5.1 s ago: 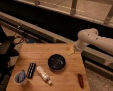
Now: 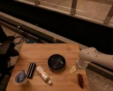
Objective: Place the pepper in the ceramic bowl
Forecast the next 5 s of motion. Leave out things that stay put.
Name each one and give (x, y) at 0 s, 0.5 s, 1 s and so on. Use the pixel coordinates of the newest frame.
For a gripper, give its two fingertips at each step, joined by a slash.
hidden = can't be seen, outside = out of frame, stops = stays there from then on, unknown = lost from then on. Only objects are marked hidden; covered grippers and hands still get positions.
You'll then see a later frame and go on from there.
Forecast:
dark red pepper: (81, 81) (81, 81) (81, 81) (81, 81) (81, 81) (81, 81) (81, 81) (81, 81) (79, 77) (78, 71) (76, 66)
robot's right gripper: (71, 73)/(81, 69) (70, 74)/(81, 70) (70, 74)/(81, 70) (73, 77)/(84, 74) (76, 81)/(87, 79) (76, 80)/(85, 78) (76, 80)/(85, 78) (77, 80)/(83, 78) (80, 77)/(81, 77) (77, 73)/(79, 73) (75, 63)/(77, 63)

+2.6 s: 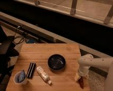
dark red pepper: (81, 81) (81, 81) (81, 81) (79, 76) (77, 70) (76, 65) (73, 65) (71, 64) (69, 64) (67, 63) (64, 63)
robot's right gripper: (76, 81)/(85, 79) (76, 80)/(85, 78) (78, 79)/(82, 78) (79, 77)/(80, 77) (77, 71)/(78, 70) (75, 62)/(77, 62) (71, 61)/(73, 60) (68, 59)/(69, 58) (63, 57)/(64, 57) (60, 56)/(61, 55) (58, 56)/(59, 55)

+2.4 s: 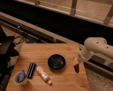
dark red pepper: (76, 66) (74, 65) (72, 65) (69, 64) (67, 64) (65, 63) (63, 63) (60, 62) (58, 62) (57, 61) (57, 62)
robot's right gripper: (75, 63)/(77, 63) (71, 61)/(74, 60) (68, 59)/(69, 58) (64, 58)/(65, 57) (61, 56)/(62, 56) (58, 56)/(59, 55) (57, 57)/(57, 56) (56, 58)/(57, 57) (55, 59)/(56, 58) (54, 60)/(57, 58) (51, 63)/(58, 55)

